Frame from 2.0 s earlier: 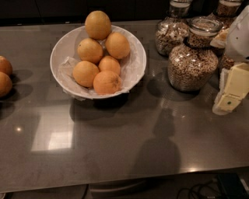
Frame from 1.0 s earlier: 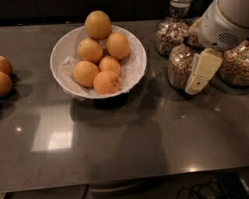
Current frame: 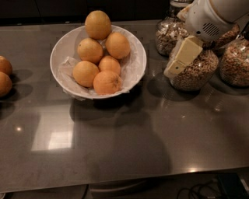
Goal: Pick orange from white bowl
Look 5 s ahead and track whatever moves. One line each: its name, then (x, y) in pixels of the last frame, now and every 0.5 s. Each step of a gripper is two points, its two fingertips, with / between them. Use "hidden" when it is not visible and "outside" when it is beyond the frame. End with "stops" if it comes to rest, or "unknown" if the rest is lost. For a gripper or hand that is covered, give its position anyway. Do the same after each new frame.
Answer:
robot gripper: (167, 74)/(178, 16) (157, 61)/(173, 6) (152, 56)/(169, 2) (145, 49)/(164, 1) (137, 43)/(158, 1) (130, 39)/(152, 0) (122, 40)/(143, 0) (107, 37)/(128, 0) (95, 33)/(114, 0) (93, 34)/(113, 0) (94, 35)/(112, 0)

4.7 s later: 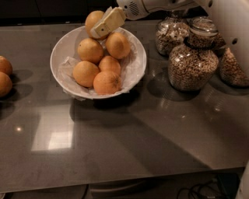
robot gripper: (93, 34)/(112, 0) (94, 36)/(112, 0) (95, 37)/(113, 0) (94, 35)/(110, 3) (92, 35)/(106, 4) (89, 34)/(102, 5) (88, 34)/(98, 7) (85, 33)/(93, 12) (85, 32)/(89, 16) stops

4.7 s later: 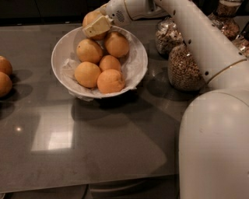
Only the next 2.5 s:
large orange: (95, 26) (95, 25) (94, 25) (94, 24) (96, 18) (106, 27)
robot gripper: (85, 32)/(89, 16) (84, 32)/(88, 15) (84, 32)/(88, 15) (83, 30)/(87, 13) (84, 26)/(90, 7) (95, 38)/(100, 13)

